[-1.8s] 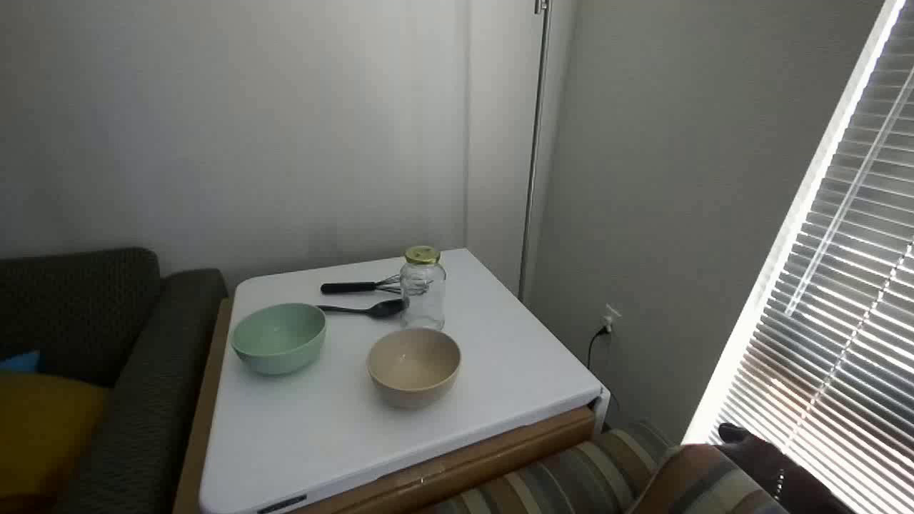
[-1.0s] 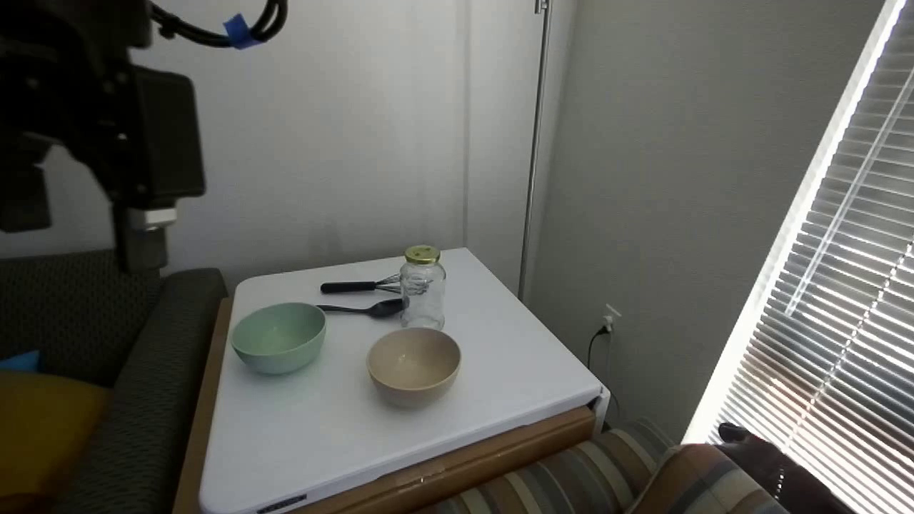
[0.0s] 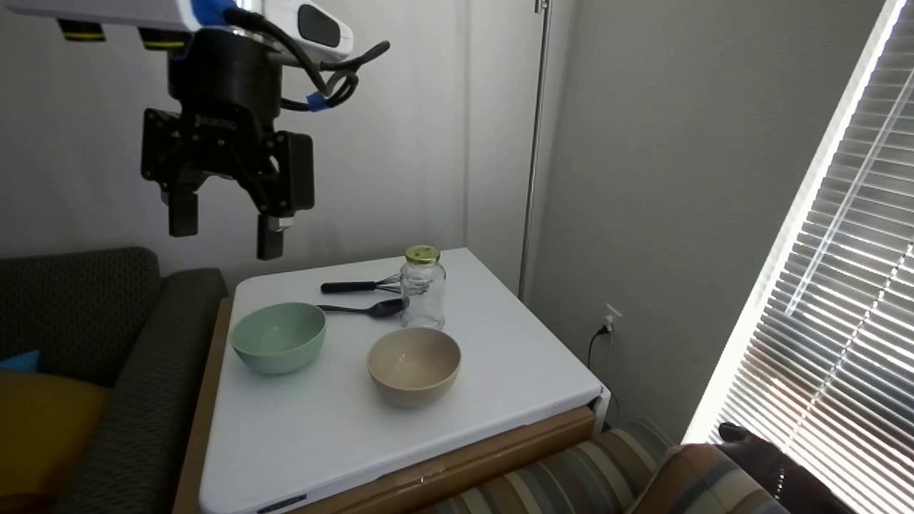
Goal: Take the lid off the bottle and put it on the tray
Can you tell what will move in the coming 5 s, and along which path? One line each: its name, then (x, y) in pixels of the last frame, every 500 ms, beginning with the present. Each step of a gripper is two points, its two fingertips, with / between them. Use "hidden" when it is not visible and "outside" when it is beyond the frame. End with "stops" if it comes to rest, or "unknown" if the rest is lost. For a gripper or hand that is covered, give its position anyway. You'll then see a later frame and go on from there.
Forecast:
gold jar lid: (421, 254) (421, 254) (421, 254) (421, 254) (421, 254) (421, 254) (421, 254) (424, 254) (426, 251) (426, 232) (379, 232)
gripper: (274, 254)/(194, 236) (364, 255)/(302, 222) (415, 245)/(367, 224) (437, 264)/(392, 261) (443, 257)/(401, 253) (439, 267)/(399, 261) (444, 257)/(404, 252) (446, 260)/(409, 255) (444, 260)/(413, 255) (445, 238)/(414, 236) (409, 233)/(378, 228)

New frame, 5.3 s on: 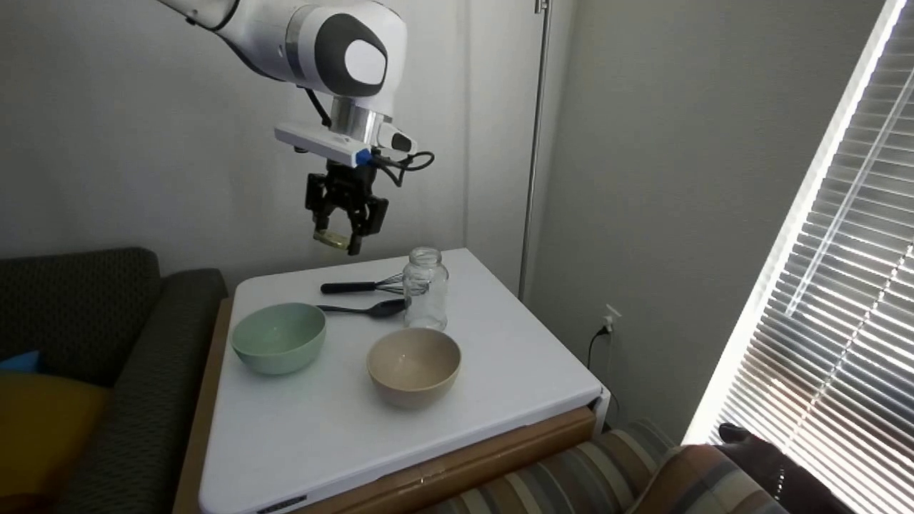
gold jar lid: (333, 240) (315, 273) (304, 284) (303, 302) (300, 342) (303, 383) (324, 393) (340, 387) (353, 377) stops
gripper: (356, 252)/(325, 239) (331, 291)/(302, 273) (317, 307)/(290, 281) (325, 310)/(299, 289) (324, 352)/(302, 338) (310, 402)/(295, 385) (352, 415)/(342, 389) (346, 391)/(334, 369) (362, 390)/(354, 367) (364, 389)/(359, 365) (363, 388)/(363, 363)

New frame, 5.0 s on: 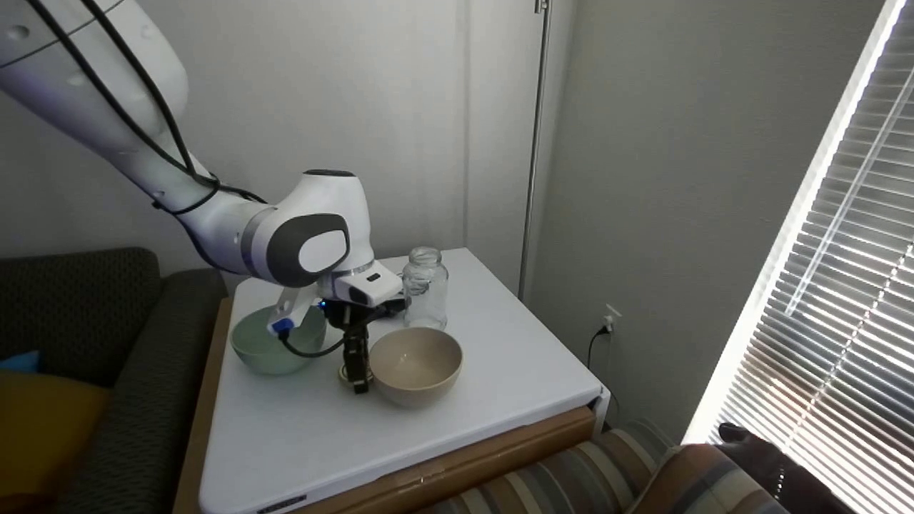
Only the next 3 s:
gripper: (363, 388)/(363, 363) (362, 392)/(363, 360) (366, 380)/(364, 350) (377, 313)/(361, 294) (372, 280)/(351, 265) stops

